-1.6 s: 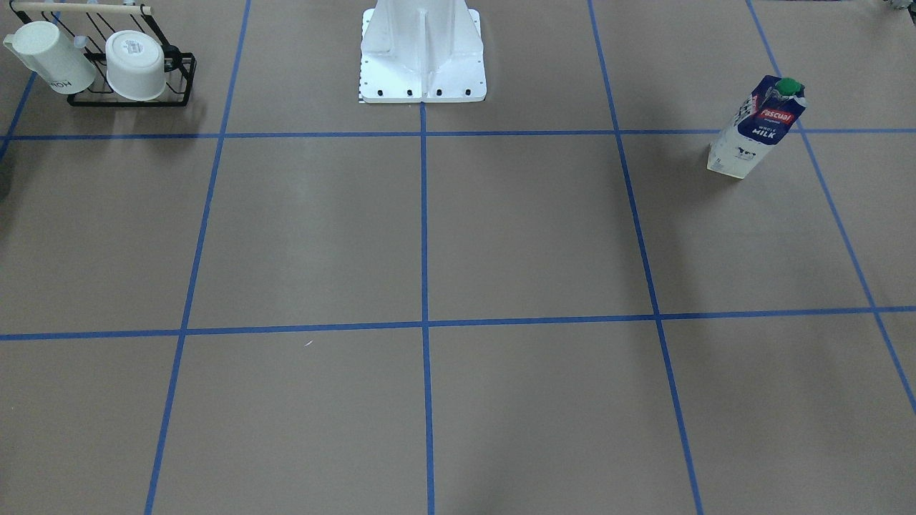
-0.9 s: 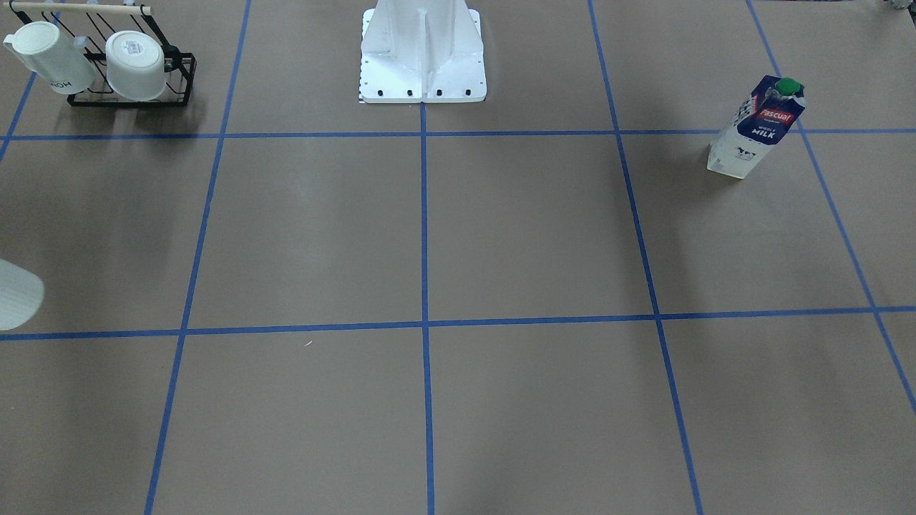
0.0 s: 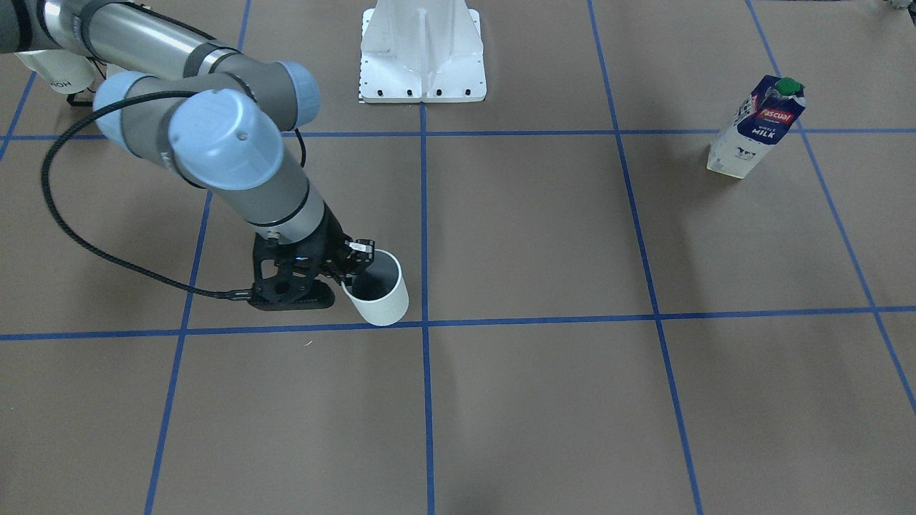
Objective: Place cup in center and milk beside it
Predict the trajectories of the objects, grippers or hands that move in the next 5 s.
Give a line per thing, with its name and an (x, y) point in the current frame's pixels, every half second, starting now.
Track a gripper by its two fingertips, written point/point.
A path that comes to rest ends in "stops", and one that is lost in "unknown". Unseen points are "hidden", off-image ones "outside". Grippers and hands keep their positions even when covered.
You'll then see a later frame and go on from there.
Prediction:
white cup with handle: (376, 288) (420, 286) (411, 294) (406, 299) stops
robot's left gripper: outside outside outside outside (903, 127)/(846, 111) (864, 95)/(810, 78) (843, 94)/(792, 77) (826, 98)/(776, 82) (813, 110)/(764, 93) (802, 114)/(755, 97) (797, 115)/(752, 99)
robot's right gripper: (342, 282)/(340, 282) (394, 278)/(392, 278) (389, 288)/(383, 288) (396, 292)/(351, 292) (327, 293)/(267, 293) (261, 305)/(203, 303) (212, 315)/(155, 310) (173, 316)/(114, 313) (163, 315)/(103, 313) stops

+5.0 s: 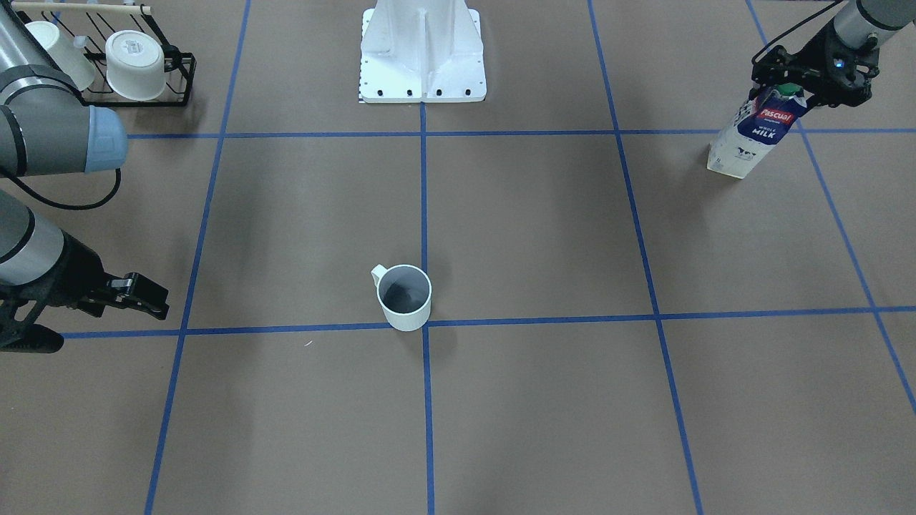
blue and white milk carton: (756, 129) (744, 137) (731, 144) (646, 191) (559, 237) (480, 279) (470, 278) (460, 278) (452, 278) stops
robot's left gripper: (797, 115)/(752, 99) (780, 114)/(755, 104) (765, 128)/(739, 118) (712, 178)/(680, 173) (605, 228)/(573, 226) (502, 265)/(472, 265) (474, 269)/(443, 268) (477, 267)/(438, 266) (531, 256)/(465, 254) (734, 223)/(667, 220) outside/(877, 203)
robot's right gripper: (164, 314)/(105, 312) (166, 314)/(107, 313) (161, 315)/(102, 313) (142, 313)/(83, 310) (125, 310)/(67, 306) (123, 309)/(65, 304) (122, 309)/(64, 304) (122, 309)/(64, 304) (117, 307)/(58, 303) (29, 288)/outside outside

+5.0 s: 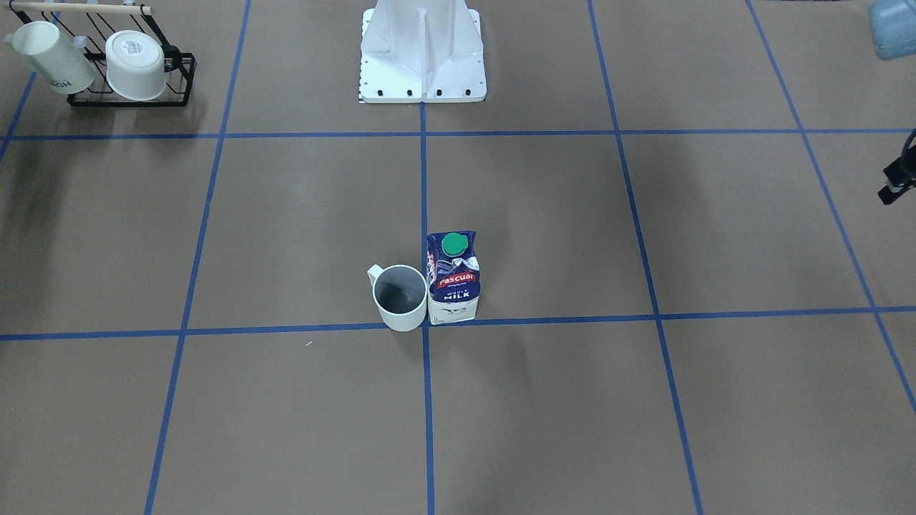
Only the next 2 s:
robot's left gripper: outside/(884, 202) outside outside stops

